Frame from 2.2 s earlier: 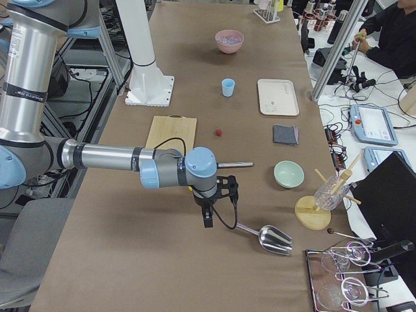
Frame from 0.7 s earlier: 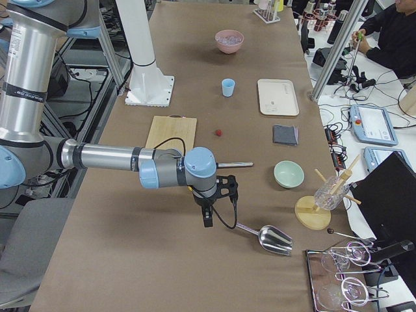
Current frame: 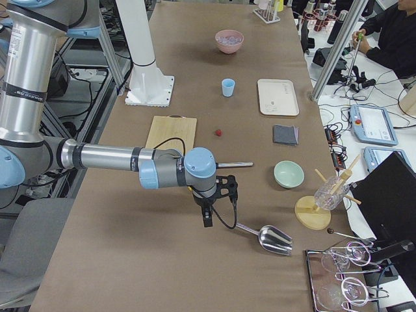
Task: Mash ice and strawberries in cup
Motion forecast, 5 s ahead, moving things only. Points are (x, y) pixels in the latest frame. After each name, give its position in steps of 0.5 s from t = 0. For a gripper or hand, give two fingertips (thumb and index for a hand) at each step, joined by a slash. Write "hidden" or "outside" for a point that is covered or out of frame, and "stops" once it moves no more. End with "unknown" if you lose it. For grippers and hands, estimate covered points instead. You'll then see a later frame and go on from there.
robot's left gripper: outside/(230, 2) outside/(230, 2) outside/(233, 3) (235, 7)/(233, 12) (232, 24)/(230, 30) (229, 34)/(227, 39) (227, 37)/(225, 43) (227, 38)/(225, 43) stops

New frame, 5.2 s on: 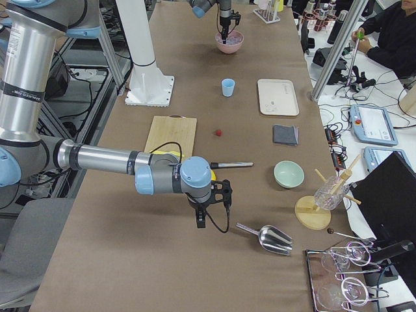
robot's left gripper: (226, 40)/(224, 45) (226, 39)/(225, 43) (228, 37)/(227, 40) (231, 36)/(230, 38) (238, 39)/(238, 42) (235, 56)/(234, 58) (230, 72)/(230, 74) (228, 79)/(228, 82) (231, 71)/(230, 78) (235, 53)/(234, 61) (237, 39)/(235, 47)
robot's right gripper: (201, 199)/(202, 222) (201, 198)/(202, 221) (201, 197)/(202, 220) (201, 197)/(202, 220) (202, 197)/(203, 219) (202, 197)/(202, 220) (202, 196)/(204, 218) (207, 185)/(209, 207) (210, 178)/(213, 200) (211, 173)/(214, 195) (211, 172)/(214, 193)

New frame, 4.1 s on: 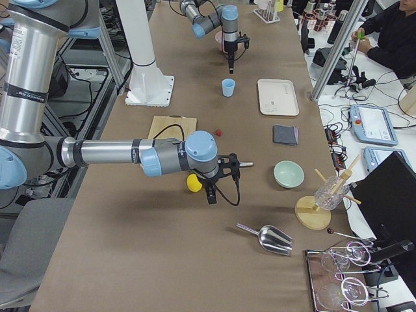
robot's left gripper: (232, 67)/(231, 74) (236, 49)/(235, 57) (236, 36)/(234, 44) (232, 29)/(230, 38) (228, 36)/(227, 44) (227, 38)/(226, 45) (225, 39)/(224, 47) (225, 40)/(224, 47) (225, 40)/(224, 44) (230, 33)/(229, 37) (233, 42)/(233, 46)
robot's right gripper: (210, 177)/(213, 199) (211, 173)/(214, 195) (211, 171)/(214, 193) (216, 164)/(219, 184) (216, 162)/(220, 182) (216, 163)/(219, 183) (215, 163)/(218, 184) (214, 164)/(218, 184) (214, 162)/(217, 182) (214, 161)/(217, 182) (216, 155)/(220, 175)

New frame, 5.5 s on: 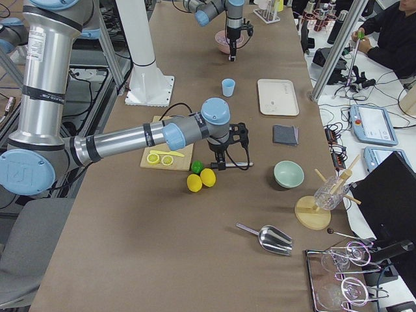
red strawberry: hidden hidden hidden hidden hidden (218, 133) (218, 133) (218, 133) (219, 133) (221, 129) (223, 121)
hand on the right: (361, 38)/(355, 40) (361, 38)/(355, 40) (361, 38)/(355, 40) (361, 38)/(355, 40) (378, 27)/(376, 27) (401, 11)/(406, 8) (408, 9)/(414, 6) stops
robot's left gripper: (231, 59)/(232, 63) (229, 74)/(230, 78) (230, 73)/(230, 80) (232, 65)/(232, 72) (236, 45)/(235, 53) (237, 33)/(235, 41) (236, 30)/(234, 38) stops
robot's right gripper: (218, 147)/(221, 167) (218, 145)/(221, 164) (217, 145)/(221, 165) (220, 140)/(223, 160) (229, 122)/(230, 140) (222, 114)/(222, 128) (216, 120)/(217, 133) (217, 125)/(218, 136) (219, 127)/(219, 137) (220, 129)/(221, 135) (224, 122)/(224, 127)

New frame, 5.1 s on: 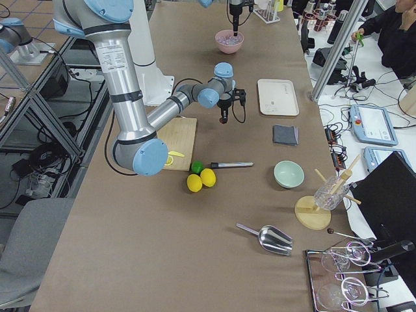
red strawberry: (223, 120) (227, 95) (227, 88) (225, 84) (224, 79) (226, 81) hidden hidden hidden hidden hidden
hand on the left: (359, 34)/(354, 39) (359, 34)/(354, 39) (359, 34)/(354, 39) (359, 34)/(354, 39) (359, 34)/(354, 39) (359, 34)/(353, 38) (359, 34)/(353, 38) (359, 35)/(352, 38) (361, 37)/(357, 40) (368, 42)/(373, 44) (359, 38)/(354, 39)
hand on the right: (409, 12)/(414, 7) (408, 12)/(414, 7) (408, 12)/(414, 7) (407, 11)/(413, 7) (407, 11)/(413, 7) (372, 29)/(369, 29) (361, 39)/(355, 41) (360, 42)/(354, 44) stops
robot's left gripper: (236, 29)/(235, 37) (236, 29)/(236, 36) (237, 28)/(236, 36) (237, 28)/(235, 36) (237, 28)/(235, 36) (236, 29)/(235, 37) (237, 29)/(235, 37) (238, 26)/(237, 34) (239, 19)/(237, 27) stops
robot's right gripper: (224, 119)/(225, 123) (229, 92)/(229, 97) (228, 74)/(228, 79) (225, 75)/(224, 79) (226, 77)/(225, 81) (229, 78)/(228, 82) (232, 73)/(230, 83) (233, 74)/(231, 85) (233, 95)/(232, 106) (239, 120)/(239, 133) (247, 143)/(248, 157)

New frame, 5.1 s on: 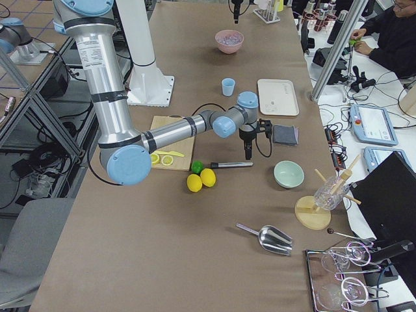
steel muddler with black tip: (231, 165) (231, 165) (231, 165) (232, 164) (235, 161) (238, 147) (240, 114) (238, 86) (236, 71) (234, 59) (235, 55)
robot's left gripper: (238, 16)/(236, 25) (238, 16)/(236, 24) (238, 16)/(236, 24) (238, 16)/(236, 24) (239, 15)/(237, 23) (239, 14)/(237, 23) (238, 15)/(237, 23) (238, 15)/(236, 24) (237, 11)/(235, 20) (235, 8)/(234, 16) (233, 8)/(232, 17)
robot's right gripper: (247, 145)/(248, 159) (246, 156)/(247, 171) (244, 155)/(245, 168) (239, 159)/(242, 170) (241, 163)/(242, 168) (249, 147)/(250, 151) (250, 109)/(251, 113) (246, 79)/(247, 83) (241, 59)/(242, 63) (242, 53)/(243, 57) (242, 48)/(244, 51)

